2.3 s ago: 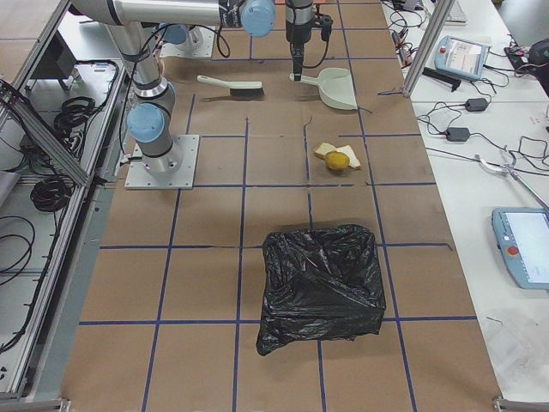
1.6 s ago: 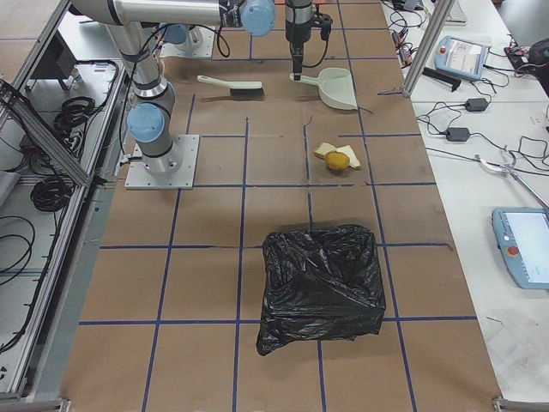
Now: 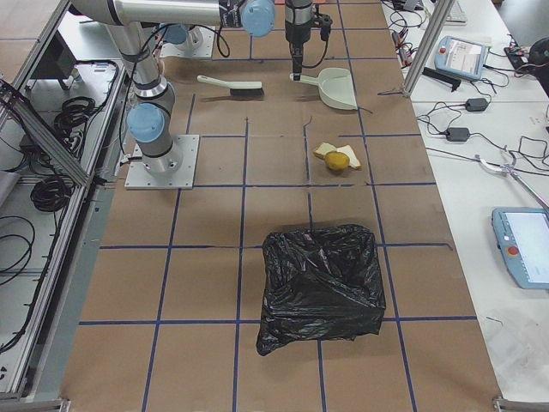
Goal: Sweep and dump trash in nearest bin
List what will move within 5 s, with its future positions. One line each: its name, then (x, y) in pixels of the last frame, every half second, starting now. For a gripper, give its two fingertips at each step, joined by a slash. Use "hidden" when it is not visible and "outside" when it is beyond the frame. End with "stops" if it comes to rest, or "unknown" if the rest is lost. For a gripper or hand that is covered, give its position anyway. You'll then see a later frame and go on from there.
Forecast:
robot's left gripper: (295, 2)/(295, 13) (292, 7)/(292, 18) (274, 26)/(274, 38) (255, 43)/(252, 55) (236, 63)/(233, 76) (227, 68)/(224, 80) (224, 72)/(221, 84) (222, 73)/(218, 86) (219, 75)/(217, 87) (217, 79)/(215, 88) (217, 81)/(215, 87)

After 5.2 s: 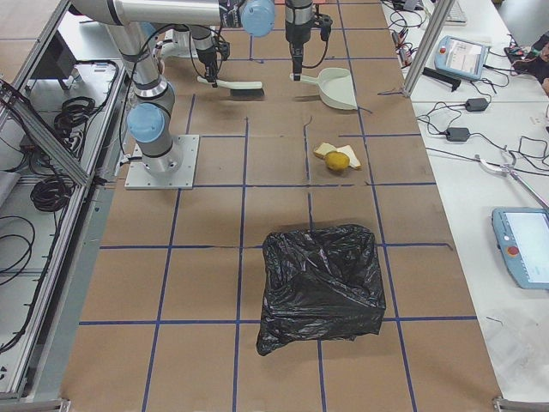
pale hand brush with dark bristles: (233, 86) (245, 74) (258, 62) (274, 41) hidden hidden hidden hidden hidden hidden hidden
robot's left gripper: (217, 82)/(216, 86) (222, 76)/(221, 80) (237, 57)/(236, 61) (258, 31)/(258, 35) (272, 7)/(272, 10) outside/(278, 1) stops
robot's right gripper: (298, 64)/(297, 80) (298, 63)/(297, 80) (298, 64)/(297, 80) (298, 63)/(297, 80) (297, 62)/(296, 79) (297, 61)/(297, 77) (303, 53)/(305, 69) (307, 46)/(308, 60) (306, 47)/(308, 60) (306, 55)/(308, 68) (310, 63)/(311, 76)

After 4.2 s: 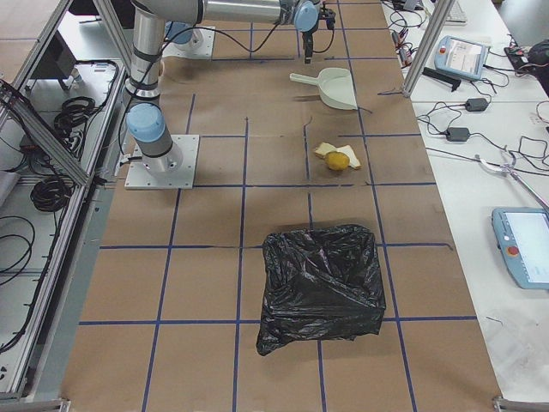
pale green dustpan: (333, 88) (333, 88) (333, 88) (333, 88) (333, 88) (333, 88) (333, 89) (335, 83) (338, 74) (340, 66) (344, 76)
robot's right gripper: (306, 50)/(307, 63) (308, 59)/(309, 72) (310, 67)/(311, 80) (310, 73)/(311, 86) (311, 75)/(310, 88) (310, 76)/(310, 88) (310, 81)/(309, 87) (310, 81)/(310, 85) (312, 72)/(312, 76) (316, 56)/(316, 61) (320, 57)/(320, 61)

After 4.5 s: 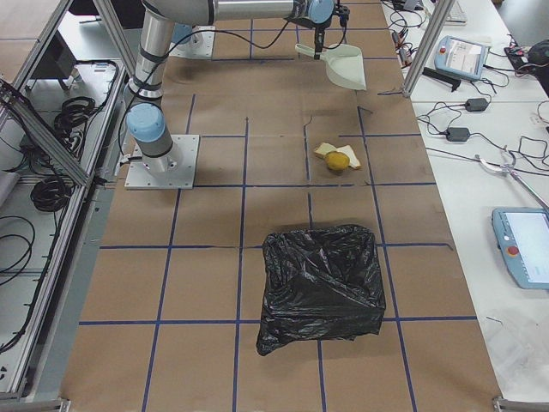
pale hand brush with dark bristles: hidden hidden hidden hidden hidden (312, 51) (318, 61) (328, 77) (329, 94) (326, 113) (324, 126)
pale green dustpan: (341, 65) (345, 77) (349, 88) (353, 99) (351, 122) (348, 146) (347, 168) (345, 189) (345, 196) stops
robot's left gripper: (275, 1)/(274, 4) (275, 1)/(274, 4) (275, 2)/(274, 5) (277, 21)/(276, 24) (284, 39)/(282, 42) (291, 45)/(290, 49) (300, 55)/(299, 58) (308, 65)/(307, 69) (310, 86)/(310, 91) (307, 107)/(306, 112) (307, 116)/(307, 121)
robot's right gripper: (316, 56)/(316, 60) (320, 57)/(321, 62) (321, 67)/(325, 72) (326, 88)/(332, 93) (329, 118)/(337, 123) (332, 155)/(341, 158) (344, 176)/(355, 177) (348, 205)/(359, 205) (353, 214)/(363, 213) stops

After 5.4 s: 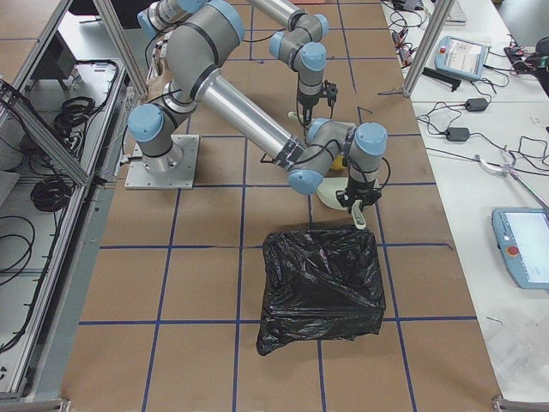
pale hand brush with dark bristles: (324, 130) hidden hidden (320, 160) (318, 163) (317, 165) (314, 162) (307, 158) (293, 158) (293, 164) (293, 157)
round yellow potato: (337, 161) (336, 162) (333, 170) (331, 179) (332, 182) (333, 186) (333, 185) (333, 184) (333, 183) (336, 186) (337, 187)
robot's left gripper: (306, 120)/(306, 125) (302, 131)/(302, 136) (298, 142)/(297, 147) (291, 155)/(291, 160) (289, 162)/(289, 166) (290, 168)/(291, 171) (288, 161)/(289, 165) (275, 151)/(276, 156) (270, 152)/(271, 157) (272, 164)/(274, 168) (276, 166)/(277, 170)

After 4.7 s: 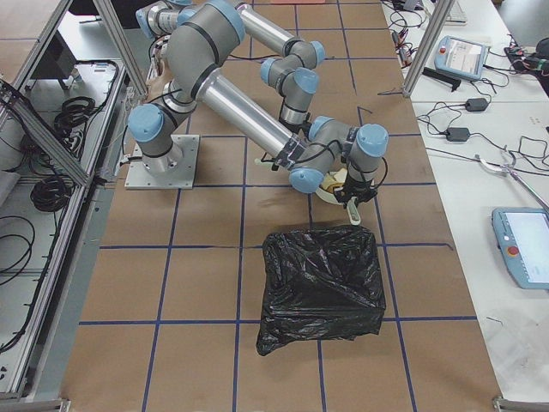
pale hand brush with dark bristles: (293, 167) (292, 151) (291, 136) (288, 121) (279, 107) (267, 94) (248, 86) (241, 85) (237, 86) (233, 87) (232, 88)
pale green dustpan: (341, 191) (341, 191) (341, 191) (342, 190) (342, 185) (343, 180) (340, 168) (335, 166) (329, 167) (324, 168) (325, 193)
round yellow potato: (337, 187) (337, 187) (337, 187) (337, 186) (339, 183) (339, 177) (338, 165) hidden hidden hidden hidden
yellow sponge piece: (328, 181) (328, 181) (328, 181) (328, 180) (329, 177) (330, 171) (327, 158) (320, 157) (312, 158) (305, 160) (305, 184)
pale bread piece: (345, 177) (345, 177) (345, 177) (345, 176) (346, 172) (346, 167) (344, 154) hidden hidden hidden hidden
robot's left gripper: (274, 167)/(276, 170) (275, 163)/(277, 167) (270, 143)/(271, 148) (268, 113)/(269, 119) (257, 96)/(257, 101) (239, 87)/(239, 91) (225, 80)/(224, 84) (215, 80)/(214, 84) stops
robot's right gripper: (345, 207)/(354, 207) (345, 207)/(354, 207) (345, 207)/(354, 207) (345, 206)/(354, 206) (345, 202)/(354, 201) (346, 196)/(355, 195) (345, 184)/(354, 184) (338, 170)/(348, 170) (329, 159)/(339, 159) (319, 182)/(330, 182) (323, 218)/(335, 218)

